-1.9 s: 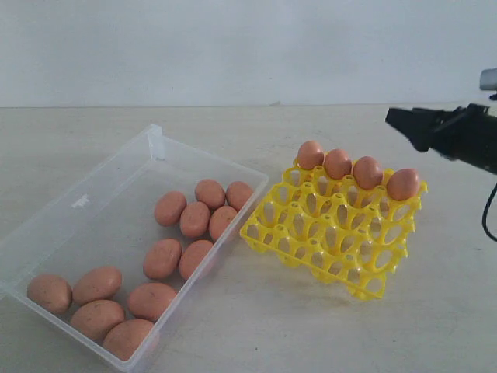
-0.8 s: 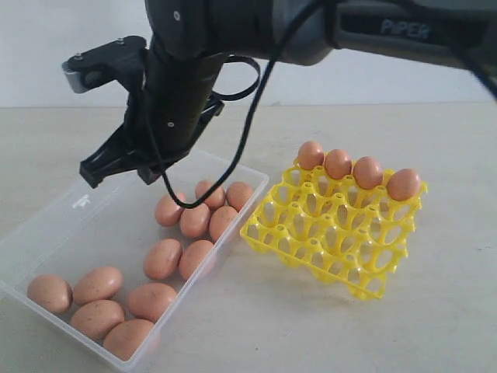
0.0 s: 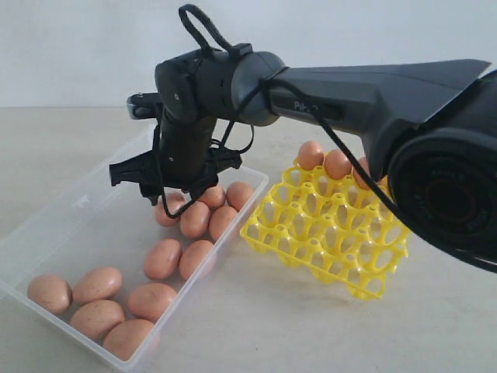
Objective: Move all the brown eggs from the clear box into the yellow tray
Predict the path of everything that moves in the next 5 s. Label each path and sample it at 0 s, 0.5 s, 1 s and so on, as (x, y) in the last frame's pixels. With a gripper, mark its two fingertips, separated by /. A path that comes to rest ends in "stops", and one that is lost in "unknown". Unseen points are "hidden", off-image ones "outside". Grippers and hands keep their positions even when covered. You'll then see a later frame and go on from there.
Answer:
brown egg: (170, 208) (170, 210) (145, 174) hidden (370, 24) (344, 69) (312, 126) (298, 157) (290, 164) (290, 163) (293, 166)
robot's right gripper: (152, 198)/(191, 191) (149, 209)/(186, 208) (148, 203)/(180, 197) (173, 52)/(210, 38) outside (280, 121)/(296, 111) (292, 145)/(312, 130) (284, 163)/(301, 147) (280, 175)/(293, 160) (279, 167)/(293, 151) (278, 168)/(293, 149)

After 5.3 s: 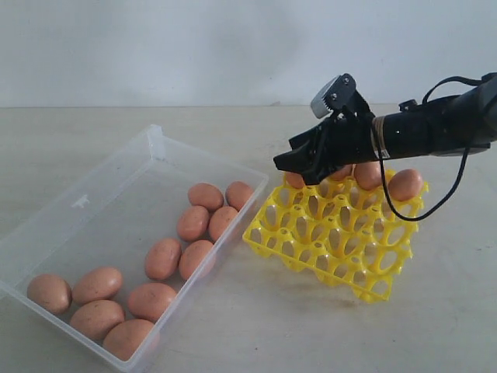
brown egg: (152, 301) (152, 301) (152, 301) (152, 301) (152, 301) (152, 301) (150, 282) (143, 235) (216, 200) (289, 165) (332, 150)
brown egg: (162, 259) (162, 259) (162, 259) (162, 259) hidden hidden hidden (169, 245) stops
brown egg: (50, 294) (50, 294) (50, 294) (50, 294) (50, 294) (50, 294) (54, 294) (60, 294) (70, 292) (80, 290) (87, 289)
brown egg: (97, 285) (97, 285) (97, 285) (97, 285) (97, 285) (98, 285) (98, 286) (98, 287) (109, 287) (121, 287) (129, 287)
robot's right gripper: (277, 162)/(292, 143) (165, 96)/(165, 96) (148, 149)/(148, 149) (229, 213)/(229, 213) (148, 286)/(152, 264) (143, 317)/(155, 271) (145, 322)/(158, 284) (103, 244)/(122, 210) (285, 75)/(324, 75) (366, 65)/(382, 65) (306, 160)/(324, 145)

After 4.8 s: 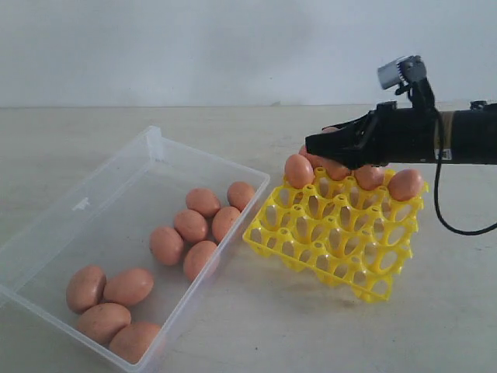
brown egg: (333, 144) (330, 159) (328, 183) stops
brown egg: (166, 246) (166, 246) (165, 246) (165, 246) (165, 246) (165, 246) (165, 246) (165, 247) (160, 222) (241, 144) (464, 53)
brown egg: (190, 226) (190, 226) (190, 226) (190, 226) (190, 226) (190, 226) (190, 226) (191, 227) (191, 228) (187, 232) (186, 238)
robot's right gripper: (311, 141)/(327, 133) (309, 160)/(327, 145) (300, 161)/(322, 142) (272, 97)/(283, 95) (188, 125)/(189, 125) (193, 140)/(193, 140) (141, 218)/(169, 195) (141, 250)/(176, 225) (151, 268)/(179, 249) (158, 187)/(194, 175) (424, 51)/(463, 64)

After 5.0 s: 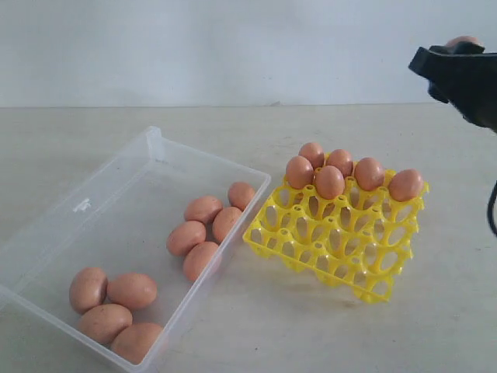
brown egg: (464, 53) (360, 107) (383, 146) (376, 152) (368, 160) (361, 173) (363, 185) (366, 192) stops
robot's right gripper: (424, 51)/(463, 64) (342, 104)/(355, 108) (365, 148)/(387, 144) (352, 177)/(368, 163) (353, 175)/(370, 163) (347, 184)/(364, 170) (344, 179)/(366, 163) (311, 129)/(322, 120) (189, 113)/(189, 113) (152, 199)/(154, 192) (170, 234)/(172, 192)

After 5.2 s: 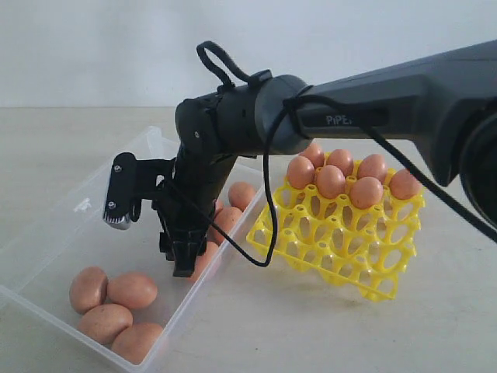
brown egg: hidden hidden (182, 155) (397, 95) (421, 150) (430, 175) (412, 178) (401, 181) (390, 184) (388, 179) (392, 176)
brown egg: (205, 211) hidden (217, 198) stops
brown egg: (201, 260) (212, 256) stops
brown egg: (89, 290) (101, 291) (101, 290) (108, 289) (114, 290) stops
brown egg: (132, 291) (144, 290) (142, 289) (150, 285) (170, 278) (180, 275) stops
brown egg: (105, 323) (115, 324) stops
brown egg: (138, 343) (149, 343) stops
robot's right gripper: (175, 258)/(177, 216) (185, 253)/(196, 223) (115, 178)/(152, 169) (432, 82)/(467, 107) (401, 153)/(421, 156) (409, 172)/(432, 170) (398, 173)/(419, 168) (396, 173)/(416, 167) (381, 181)/(401, 174) (369, 188)/(388, 179) (378, 178)/(399, 166)

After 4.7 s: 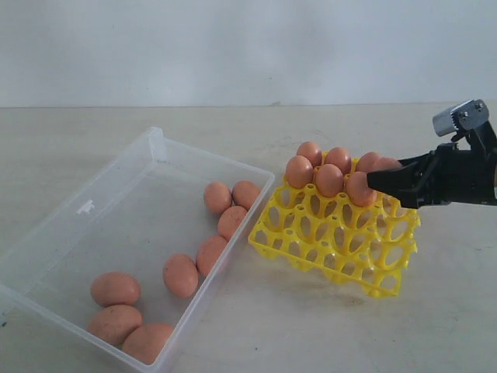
brown egg: (388, 176) (395, 176) (398, 200) (398, 199) (399, 199) (399, 199) (399, 199) (399, 199) (399, 199) (399, 199) hidden
brown egg: (212, 256) (212, 256) (212, 256) (212, 256) (212, 256) (212, 256) (212, 256) (214, 257) (222, 259) stops
brown egg: (180, 275) (180, 275) (180, 275) (180, 275) (180, 275) (180, 275) (180, 275) (182, 276) (191, 280) stops
brown egg: (115, 324) (115, 324) (115, 324) (115, 324) (115, 324) (115, 324) (115, 324) (117, 325) (126, 329) stops
brown egg: (149, 343) (149, 343) (149, 343) (149, 343) (149, 343) (149, 343) (149, 343) (152, 344) (162, 348) stops
robot's right gripper: (371, 180)/(390, 169) (379, 179)/(400, 167) (375, 178)/(399, 164) (326, 97)/(327, 96) (276, 103)/(276, 103) (172, 242)/(172, 242) (142, 272)/(188, 234) (138, 276)/(189, 244) (144, 291)/(194, 261) (126, 262)/(156, 235) (100, 294)/(118, 242)

